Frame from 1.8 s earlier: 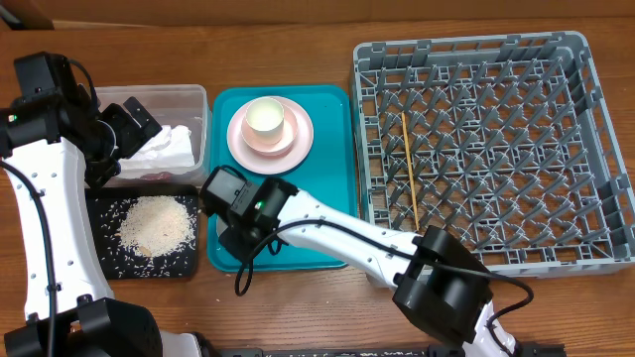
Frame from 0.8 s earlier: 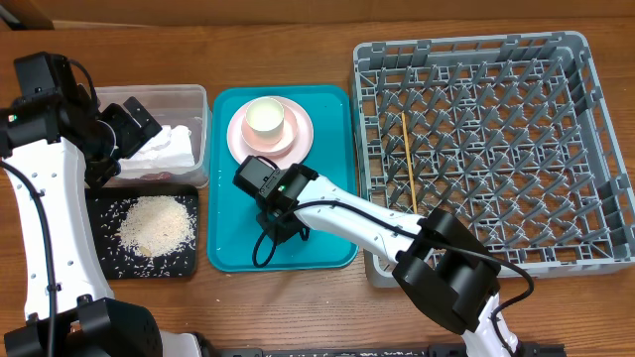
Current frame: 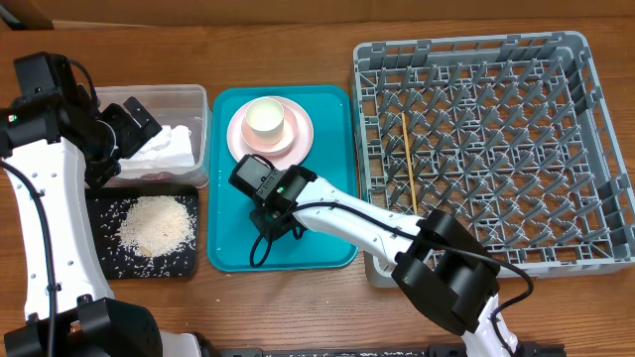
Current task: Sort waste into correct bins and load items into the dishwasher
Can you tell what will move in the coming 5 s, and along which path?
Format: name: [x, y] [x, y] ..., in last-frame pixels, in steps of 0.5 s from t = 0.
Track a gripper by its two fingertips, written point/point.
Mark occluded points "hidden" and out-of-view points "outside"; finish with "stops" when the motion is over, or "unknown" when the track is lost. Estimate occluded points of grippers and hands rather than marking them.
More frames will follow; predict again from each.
grey bowl: hidden [296, 210] [299, 206] [327, 181] [371, 175] [377, 189] [396, 208] [397, 217] [396, 223] [400, 222] [407, 224]
robot's right gripper: [274, 223]/[280, 218] [282, 224]/[282, 223] [270, 223]/[270, 223] [319, 180]/[320, 180] [366, 157]/[366, 157] [380, 174]/[380, 174] [404, 193]/[404, 193] [405, 204]/[405, 205] [405, 207]/[405, 207] [407, 211]/[407, 211] [433, 201]/[434, 203]

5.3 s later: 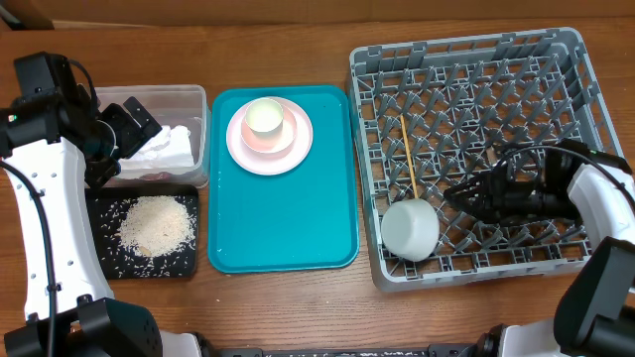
robot's right gripper: [446, 196]/[449, 200] [452, 168]/[458, 173] [388, 185]/[403, 184] [380, 189]/[395, 188] [366, 208]/[380, 206] [361, 207]/[380, 204] [361, 208]/[377, 206] [361, 207]/[378, 205] [361, 206]/[380, 204] [359, 202]/[378, 201] [364, 202]/[386, 202]

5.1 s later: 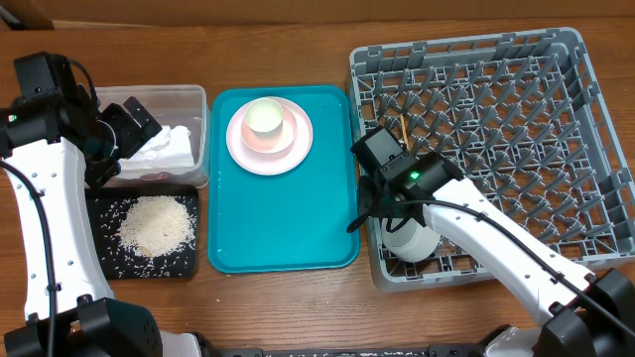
robot's right gripper: [365, 202]/[386, 202] [359, 208]/[376, 208] [357, 205]/[372, 205] [359, 205]/[378, 205] [310, 81]/[347, 65] [257, 108]/[285, 85] [236, 124]/[251, 103] [247, 132]/[260, 112] [260, 129]/[267, 119] [265, 132]/[269, 126] [269, 127]/[269, 127]

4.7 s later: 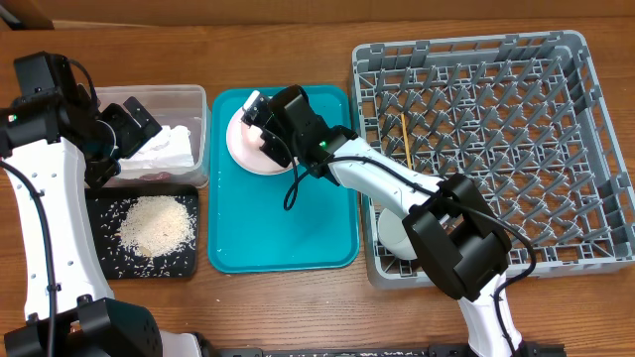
white cup: hidden hidden [345, 104] [408, 109] [402, 148] [405, 156] [407, 149] [401, 152] [399, 155] [406, 153] [415, 150]
robot's right gripper: [267, 131]/[268, 129] [271, 113]/[271, 113] [355, 115]/[355, 115] [416, 104]/[417, 104] [411, 144]/[411, 144] [409, 151]/[409, 151] [416, 145]/[416, 145] [411, 151]/[411, 151] [410, 153]/[410, 153] [413, 157]/[413, 158] [430, 165]/[430, 166]

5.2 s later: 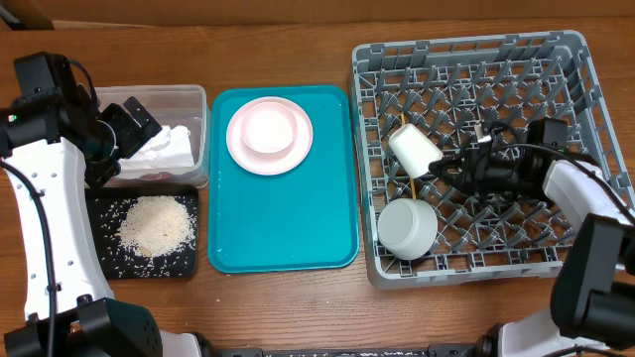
white cup: [415, 151] [417, 165] [418, 171] stops
small pink bowl: [269, 130] [269, 130] [269, 130] [269, 130] [269, 130] hidden hidden hidden [306, 60] [399, 52] [385, 91]
robot's right gripper: [430, 168]/[431, 169] [462, 168]/[465, 170] [433, 153]/[442, 152] [411, 108]/[424, 105] [320, 79]/[331, 74] [256, 135]/[268, 123] [260, 156]/[268, 148] [263, 143]/[263, 143] [288, 88]/[289, 88] [387, 52]/[387, 52] [381, 86]/[381, 86]

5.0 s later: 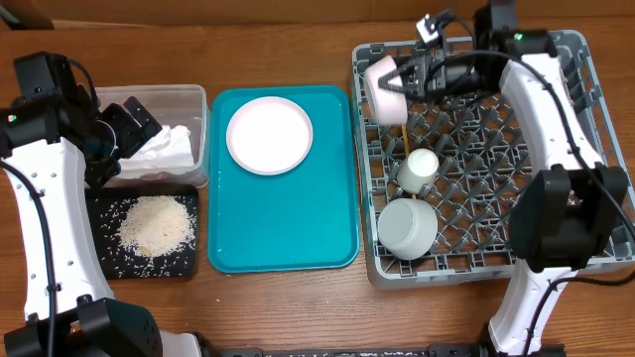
small pink bowl: [385, 91] [378, 119] [383, 120] [386, 120] [388, 120] [388, 120] [388, 120] [391, 120] [394, 120] [394, 121] [401, 129]
robot's right gripper: [381, 86]/[381, 86] [376, 113]/[376, 113] [382, 116]/[382, 116] [399, 118]/[401, 119] [427, 115]/[431, 118] [403, 85]/[403, 85] [369, 110]/[370, 109] [412, 119]/[416, 119] [410, 115]/[414, 115] [385, 106]/[389, 106] [413, 124]/[418, 124]

